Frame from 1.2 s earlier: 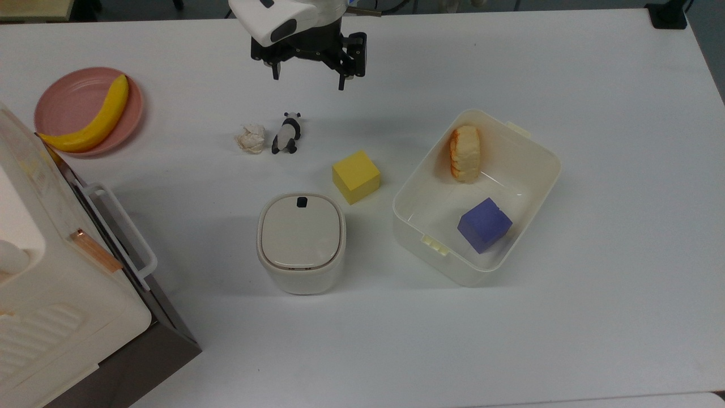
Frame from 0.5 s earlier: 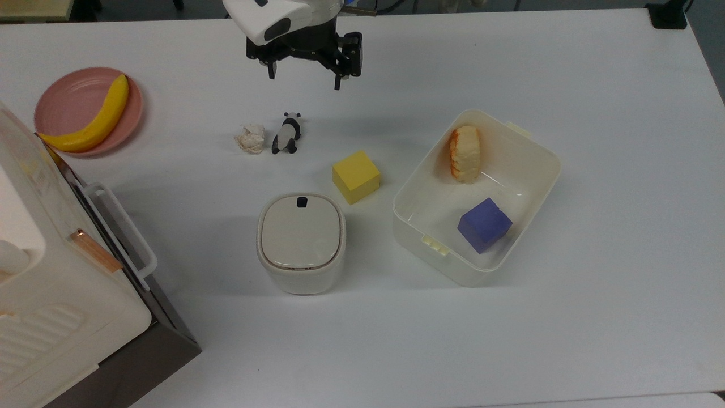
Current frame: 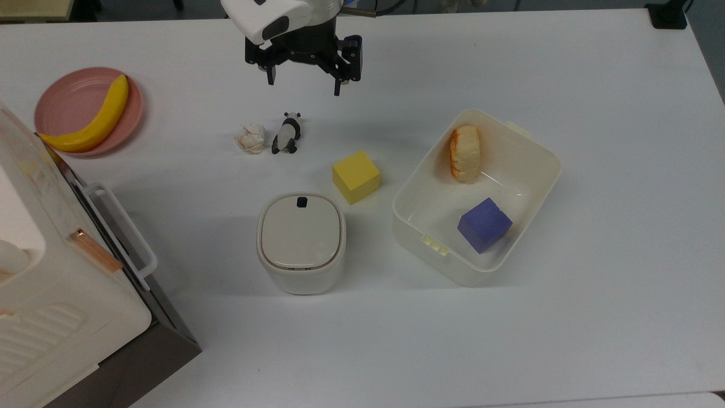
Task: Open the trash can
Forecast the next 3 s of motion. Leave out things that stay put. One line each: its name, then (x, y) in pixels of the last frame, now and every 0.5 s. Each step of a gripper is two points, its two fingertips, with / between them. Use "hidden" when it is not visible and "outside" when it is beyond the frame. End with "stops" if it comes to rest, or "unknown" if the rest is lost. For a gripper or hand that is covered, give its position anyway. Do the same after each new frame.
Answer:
gripper: (275, 84)/(335, 93) (291, 114)/(326, 118) (315, 177)/(316, 177) (315, 212)/(316, 212) (305, 220)/(306, 220) (297, 116)/(309, 116) (271, 91)/(330, 89)

